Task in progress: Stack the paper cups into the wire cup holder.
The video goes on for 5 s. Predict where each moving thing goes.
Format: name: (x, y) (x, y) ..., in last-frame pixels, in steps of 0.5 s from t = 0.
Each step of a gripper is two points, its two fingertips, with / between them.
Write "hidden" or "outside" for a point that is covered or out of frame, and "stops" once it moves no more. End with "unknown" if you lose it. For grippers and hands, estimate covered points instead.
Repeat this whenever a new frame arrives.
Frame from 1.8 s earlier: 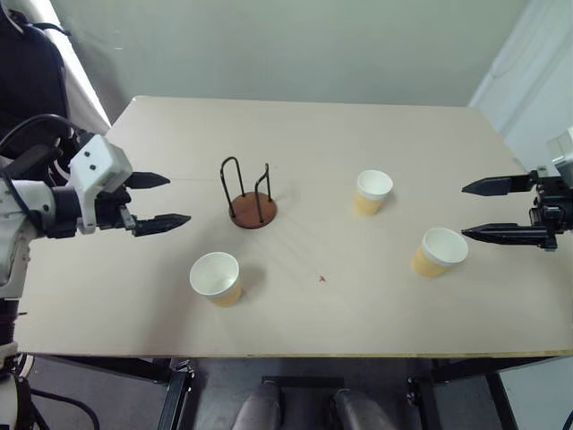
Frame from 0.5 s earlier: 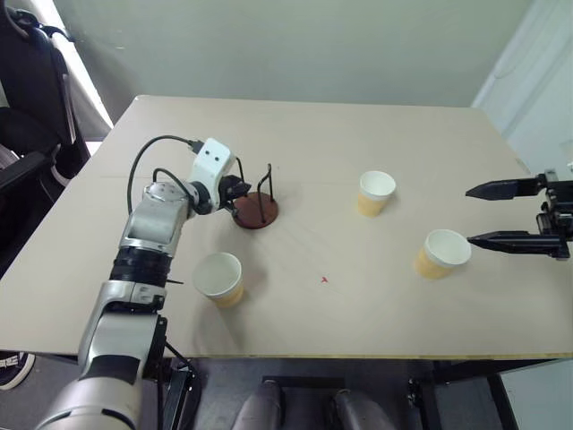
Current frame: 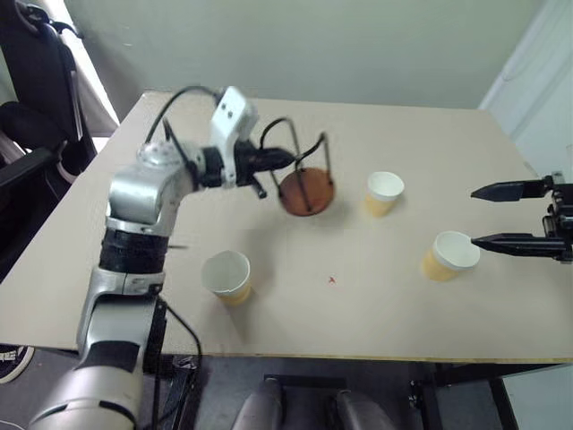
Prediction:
wire cup holder with wooden base: (302, 175) (346, 256) (341, 273) (338, 283) (338, 283) (336, 283) (332, 282) (328, 282) (325, 282) stops
yellow paper cup: (450, 255) (448, 254) (448, 254) (448, 254) (448, 254) (446, 253) (444, 249) (427, 205) (382, 207) (340, 253) (325, 276)
yellow paper cup: (383, 193) (381, 193) (381, 193) (381, 193) (381, 193) (378, 193) (372, 192) (369, 192) stops
yellow paper cup: (227, 278) (227, 278) (227, 278) (227, 278) (227, 280) (225, 282) (220, 283) (216, 284) (212, 285) stops
left gripper: (296, 157)/(294, 161) (346, 234)/(346, 237) (345, 253)/(344, 257) (346, 256)/(342, 279) (325, 224)/(322, 260) (269, 189)/(269, 232) (202, 179)/(209, 227) (181, 189)/(187, 238) (178, 197)/(184, 246) (177, 201)/(183, 250) (177, 203)/(184, 251)
right gripper: (470, 195)/(470, 241) (472, 195)/(470, 241) (464, 206)/(466, 256) (461, 211)/(467, 264) (460, 221)/(462, 269) (454, 236)/(452, 277) (445, 248)/(441, 273) (439, 206)/(428, 220) (403, 204)/(391, 220) (359, 233)/(358, 258) (350, 206)/(358, 243)

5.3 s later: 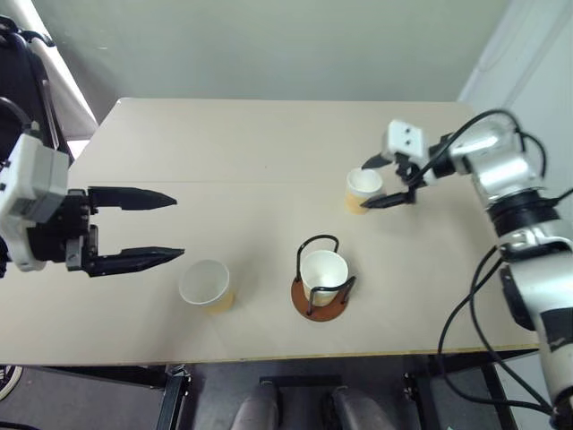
yellow paper cup: (364, 190) (359, 177) (354, 161) (334, 234) (332, 248) (319, 270) (321, 271) (321, 271) (323, 271) (327, 272) (333, 273)
yellow paper cup: (207, 286) (207, 286) (207, 286) (201, 288) (201, 288) (201, 287) (203, 287) (204, 286) (217, 279) (269, 220) (309, 219)
left gripper: (177, 202)/(185, 251) (177, 207)/(186, 256) (174, 208)/(184, 258) (186, 204)/(193, 254) (188, 210)/(193, 259) (184, 215)/(190, 262) (174, 228)/(183, 265) (205, 248)/(212, 276) (225, 251)/(229, 263) (279, 186)/(284, 198) (324, 186)/(328, 197)
right gripper: (361, 168)/(360, 205) (364, 171)/(360, 195) (366, 159)/(359, 170) (354, 231)/(348, 247) (350, 245)/(344, 262) (344, 234)/(361, 269) (397, 193)/(436, 264) (397, 221)/(425, 294) (404, 224)/(425, 293) (411, 222)/(429, 293) (415, 222)/(426, 295)

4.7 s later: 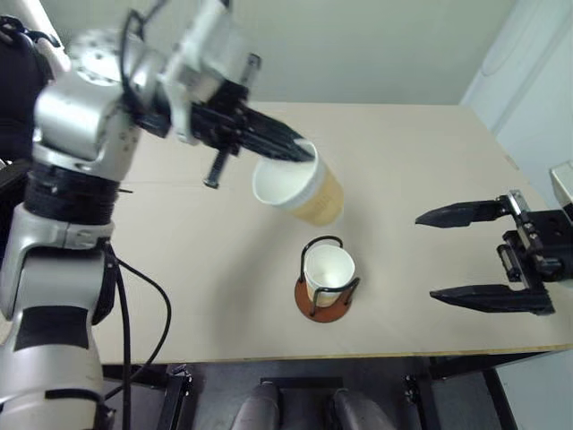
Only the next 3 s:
yellow paper cup: (298, 184) (316, 242) (324, 250) (332, 257) stops
left gripper: (309, 145)/(315, 159) (334, 213)/(337, 223) (343, 223)/(345, 233) (353, 225)/(345, 242) (322, 193)/(309, 231) (238, 193)/(235, 239) (178, 215)/(186, 257)
right gripper: (415, 221)/(430, 294) (415, 223)/(424, 297) (415, 231)/(422, 305) (414, 232)/(419, 307) (414, 235)/(420, 303) (437, 221)/(445, 278) (457, 205)/(465, 254)

